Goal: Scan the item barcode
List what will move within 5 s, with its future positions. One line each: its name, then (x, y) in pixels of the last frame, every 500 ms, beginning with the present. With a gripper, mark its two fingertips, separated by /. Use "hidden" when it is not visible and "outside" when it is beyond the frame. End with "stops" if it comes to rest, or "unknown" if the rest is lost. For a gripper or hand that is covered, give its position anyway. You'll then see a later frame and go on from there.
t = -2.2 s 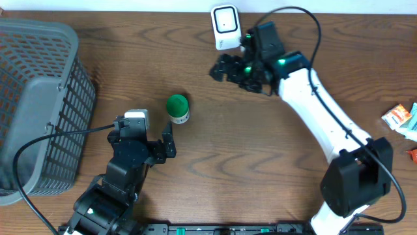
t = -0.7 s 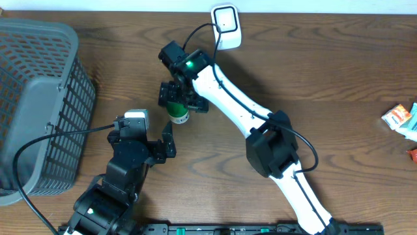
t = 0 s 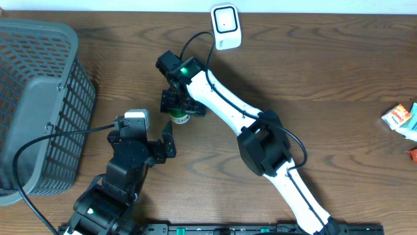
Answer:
white jar with green lid: (179, 110) (190, 113) (224, 109) (251, 99) (247, 96) (242, 97) stops
robot's right gripper: (168, 112)/(193, 115) (176, 114)/(194, 116) (211, 109)/(229, 111) (251, 99)/(268, 100) (237, 98)/(255, 98) (224, 103)/(253, 103) (240, 80)/(277, 83) (308, 72)/(358, 72) (246, 55)/(283, 51) (232, 89)/(264, 85) (228, 97)/(258, 95)

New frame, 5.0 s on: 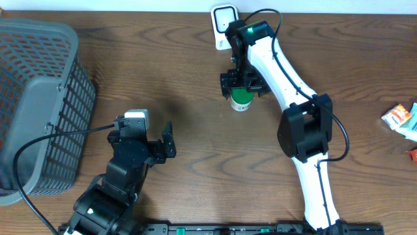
white jar with green lid: (242, 97) (242, 97) (241, 98) (240, 98) (241, 98) (247, 84) hidden hidden hidden hidden (235, 20)
robot's right gripper: (228, 97)/(258, 95) (226, 98)/(255, 100) (231, 101)/(252, 103) (230, 100)/(250, 101) (231, 100)/(249, 100) (235, 86)/(255, 84) (265, 47)/(292, 44) (275, 5)/(306, 4) outside (236, 5)/(259, 3) (224, 17)/(244, 13)

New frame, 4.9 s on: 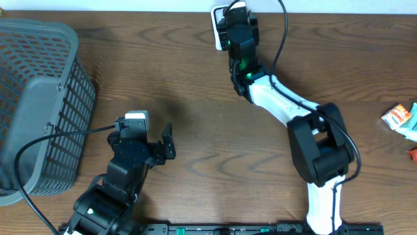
white jar with green lid: (237, 20) (225, 21) (226, 19) hidden (328, 54) (356, 82) (380, 101) (390, 99) stops
robot's right gripper: (226, 16)/(247, 13) (217, 17)/(236, 13) (220, 14)/(238, 10) (237, 32)/(257, 27) (322, 48)/(345, 54) (347, 79)/(364, 89) (371, 92)/(393, 112) (414, 41)/outside outside/(382, 9) (279, 13)/(314, 10) (262, 26)/(300, 8)

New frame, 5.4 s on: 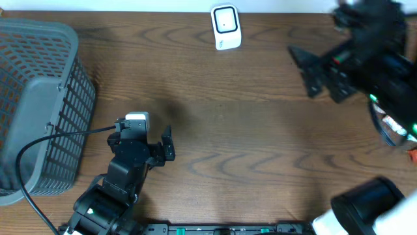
robot's left gripper: (132, 126)/(168, 127) (132, 126)/(168, 127) (132, 126)/(168, 127) (132, 126)/(168, 127) (132, 126)/(168, 127) (132, 126)/(168, 127) (132, 126)/(168, 127) (132, 126)/(168, 127) (128, 124)/(164, 124) (107, 126)/(141, 117) (96, 138)/(127, 126)
robot's right gripper: (295, 46)/(349, 14) (306, 36)/(361, 9) (321, 54)/(374, 33) (311, 103)/(359, 88) (317, 127)/(363, 122) (304, 132)/(342, 127) (307, 133)/(343, 132) stops

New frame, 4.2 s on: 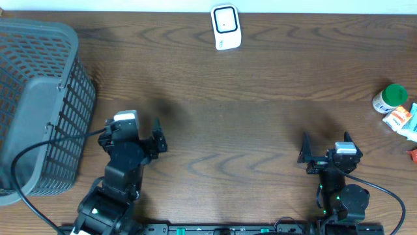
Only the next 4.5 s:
robot's left gripper: (119, 122)/(155, 118) (102, 133)/(134, 123) (98, 141)/(128, 129) (94, 140)/(127, 129) (97, 137)/(131, 130) (102, 135)/(138, 132) (105, 134)/(141, 133) stops

